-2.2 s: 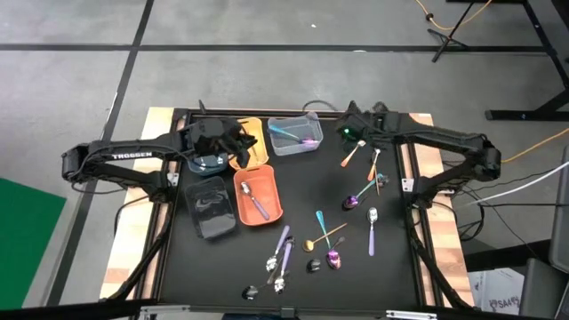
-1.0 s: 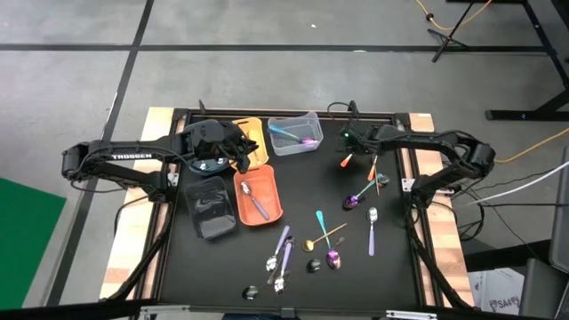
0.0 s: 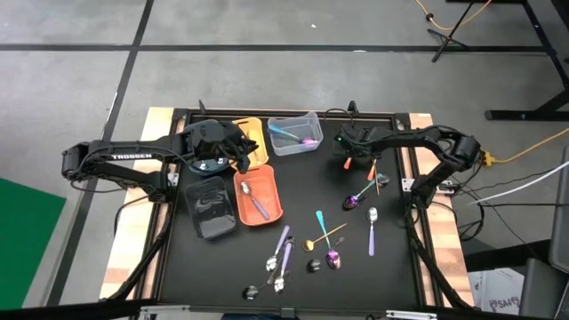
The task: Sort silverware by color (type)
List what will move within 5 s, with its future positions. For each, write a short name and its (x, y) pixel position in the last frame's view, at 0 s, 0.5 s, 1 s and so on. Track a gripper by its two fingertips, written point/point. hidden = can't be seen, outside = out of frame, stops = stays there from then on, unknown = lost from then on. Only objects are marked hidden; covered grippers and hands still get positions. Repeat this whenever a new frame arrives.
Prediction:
orange-handled silver spoon: (352, 154) (352, 154) (351, 154) (349, 149) (350, 131) (320, 127) (307, 176) (296, 199) (296, 215) (295, 227) (296, 236)
robot's left gripper: (257, 143)/(259, 146) (257, 143)/(259, 146) (257, 143)/(259, 146) (257, 143)/(259, 146) (257, 143)/(259, 146) (257, 144)/(259, 147) (260, 156)/(262, 158) (278, 164)/(279, 166) (287, 186)/(288, 187) (289, 199)/(290, 200) (288, 204)/(289, 205)
robot's right gripper: (352, 152)/(354, 152) (353, 152)/(353, 152) (352, 151)/(352, 151) (348, 146)/(348, 146) (349, 127)/(349, 127) (319, 130)/(319, 130) (307, 173)/(307, 173) (295, 195)/(295, 195) (295, 214)/(295, 214) (295, 222)/(295, 222) (297, 236)/(297, 236)

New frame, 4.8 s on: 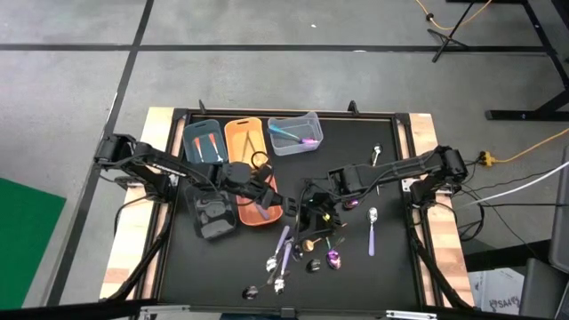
orange-handled silver spoon: (296, 235) (296, 239) (296, 241) (294, 244) (289, 242) (284, 241) (284, 239) (284, 232) (284, 226) (285, 217) (282, 198)
robot's left gripper: (288, 201)/(289, 202) (287, 211)/(287, 213) (289, 208)/(288, 212) (289, 214)/(287, 217) (289, 217)/(287, 221) (289, 218)/(287, 222) (286, 223)/(286, 223) (286, 222)/(286, 223) (288, 219)/(288, 219) (289, 211)/(289, 211) (281, 184)/(281, 184)
robot's right gripper: (297, 232)/(297, 232) (297, 236)/(297, 236) (297, 236)/(297, 236) (295, 243)/(295, 243) (288, 240)/(288, 240) (284, 239)/(284, 239) (284, 239)/(284, 239) (281, 237)/(281, 237) (279, 235)/(274, 232) (292, 223)/(287, 219) (311, 211)/(306, 206)

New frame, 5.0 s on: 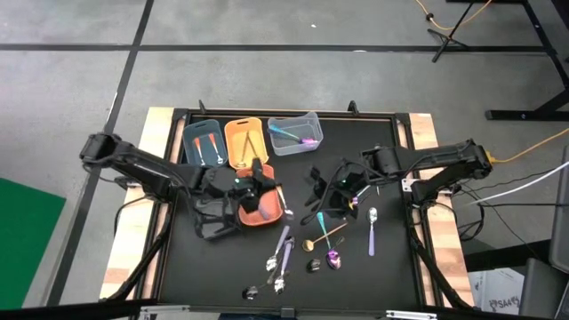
orange-handled silver spoon: (282, 198) (246, 169) (229, 148) (212, 145) (204, 147) (206, 148) stops
robot's left gripper: (281, 184)/(281, 184) (237, 148)/(237, 148) (214, 135)/(213, 136) (193, 131)/(193, 131) (187, 141)/(187, 141) (182, 141)/(182, 141) (189, 138)/(189, 138) (190, 138)/(188, 140) (187, 133)/(185, 136) (190, 134)/(189, 137) (217, 132)/(217, 135)
robot's right gripper: (311, 211)/(306, 206) (311, 209)/(306, 205) (311, 209)/(306, 205) (311, 209)/(306, 205) (311, 209)/(306, 205) (311, 209)/(306, 205) (311, 209)/(306, 205) (311, 209)/(306, 205) (311, 209)/(306, 205) (311, 209)/(307, 205) (322, 200)/(319, 195)

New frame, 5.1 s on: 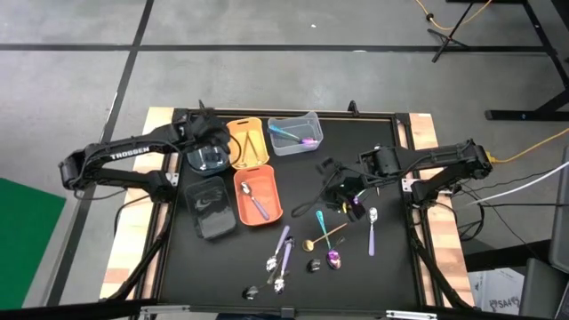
gold spoon: (324, 238) (324, 238) (324, 238) (324, 238) (324, 238) (324, 238) (324, 236) (321, 233) (308, 225) (288, 203) (283, 198)
robot's left gripper: (223, 129)/(223, 133) (246, 142)/(247, 145) (250, 152)/(251, 156) (250, 153)/(250, 156) (250, 153)/(250, 156) (250, 153)/(250, 156) (250, 153)/(250, 156) (250, 153)/(250, 156) (254, 159)/(255, 162) (262, 165)/(263, 167) (268, 180)/(269, 181)
robot's right gripper: (325, 201)/(321, 196) (328, 206)/(326, 200) (325, 223)/(324, 218) (335, 235)/(332, 230) (338, 232)/(336, 228) (339, 233)/(337, 228) (338, 230)/(336, 226) (337, 228)/(337, 227) (322, 211)/(322, 211) (299, 185)/(298, 185) (290, 180)/(290, 180)

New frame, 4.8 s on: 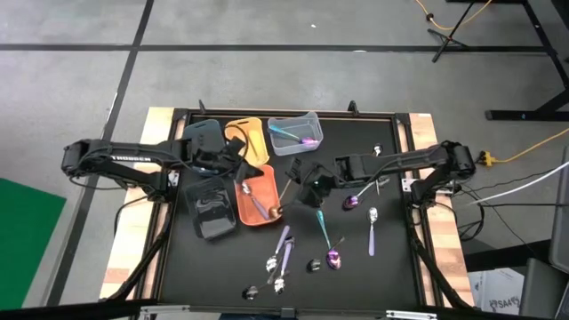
gold spoon: (284, 194) (282, 205) (280, 204) (279, 203) (277, 202) (277, 202) (280, 177) (260, 156) (247, 144) stops
robot's left gripper: (263, 173)/(264, 174) (276, 189)/(277, 190) (282, 202)/(283, 203) (282, 204)/(283, 205) (281, 204)/(282, 204) (282, 203)/(282, 203) (283, 180)/(283, 180) (268, 140)/(268, 140) (251, 141)/(252, 141) (244, 143)/(246, 144) (244, 143)/(247, 144)
robot's right gripper: (290, 177)/(290, 177) (288, 186)/(288, 186) (288, 187)/(288, 186) (283, 185)/(283, 185) (284, 186)/(283, 185) (284, 186)/(282, 185) (296, 165)/(293, 161) (306, 164)/(304, 160) (305, 172)/(302, 167) stops

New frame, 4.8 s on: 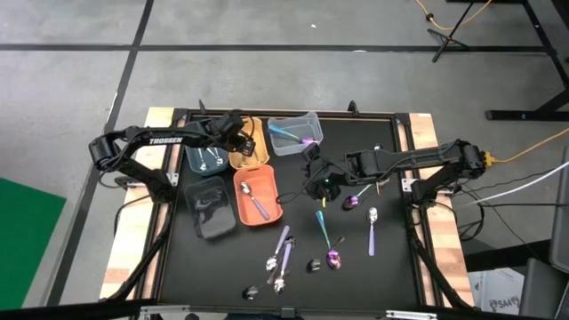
robot's right gripper: (305, 174)/(302, 168) (305, 174)/(302, 168) (305, 192)/(305, 186) (321, 222)/(321, 216) (326, 251)/(324, 245) (330, 258)/(327, 252) (336, 250)/(334, 245) stops

